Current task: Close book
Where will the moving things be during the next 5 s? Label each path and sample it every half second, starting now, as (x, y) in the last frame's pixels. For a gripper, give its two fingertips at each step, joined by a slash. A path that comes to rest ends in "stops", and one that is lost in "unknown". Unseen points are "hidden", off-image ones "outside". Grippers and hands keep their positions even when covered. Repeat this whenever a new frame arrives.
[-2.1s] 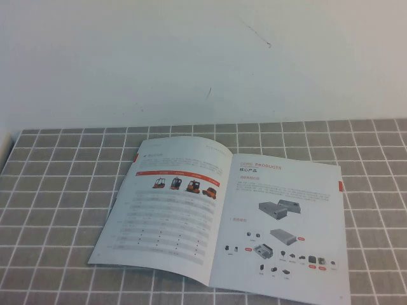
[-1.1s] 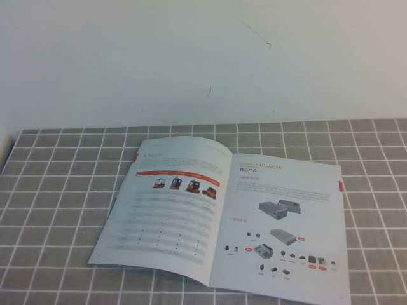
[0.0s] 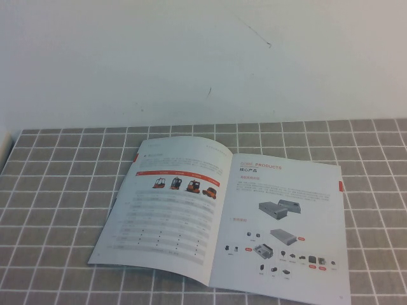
white product brochure book: (221, 219) (221, 219) (221, 219) (221, 219) (221, 219) (221, 219) (221, 218) (221, 217) (233, 215) (268, 216) (282, 221)
left gripper: outside (1, 297)/(4, 301) outside outside (74, 184)/(74, 193) (83, 191)/(85, 194) (93, 197)/(97, 195) (109, 199)/(113, 197) (133, 200)/(137, 197) (196, 184)/(200, 182) (229, 114)/(229, 121)
right gripper: outside outside outside outside outside outside (311, 217)/(308, 210) (311, 216)/(308, 209) (311, 216)/(308, 209) (317, 211)/(314, 204) (350, 190)/(345, 183)

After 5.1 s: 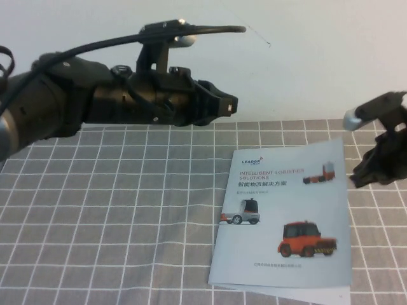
left gripper: (235, 100)/(235, 109) (176, 78)/(174, 88) (107, 179)/(110, 187) (58, 256)/(65, 262) (46, 277)/(53, 284) (45, 274)/(53, 280) (46, 276)/(53, 281) outside outside outside outside
right gripper: (356, 186)/(352, 179) (321, 224)/(315, 217) outside outside outside outside outside outside outside outside outside

